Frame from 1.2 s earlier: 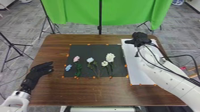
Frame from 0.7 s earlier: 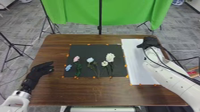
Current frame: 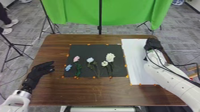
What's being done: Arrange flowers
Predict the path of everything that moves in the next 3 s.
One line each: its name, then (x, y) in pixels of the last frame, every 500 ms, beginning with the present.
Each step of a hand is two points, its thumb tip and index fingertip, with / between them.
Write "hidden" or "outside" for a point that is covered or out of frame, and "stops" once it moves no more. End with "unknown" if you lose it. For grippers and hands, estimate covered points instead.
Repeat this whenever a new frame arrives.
pale blue round flower: hidden (137, 43) (122, 58) (119, 64) (116, 66) (118, 66) (119, 66)
right robot hand: (144, 48)/(148, 41) (136, 43)/(137, 38) (122, 59)/(123, 53) (118, 65)/(120, 59) (115, 65)/(119, 60) (119, 57)/(121, 52) (122, 50)/(123, 46)

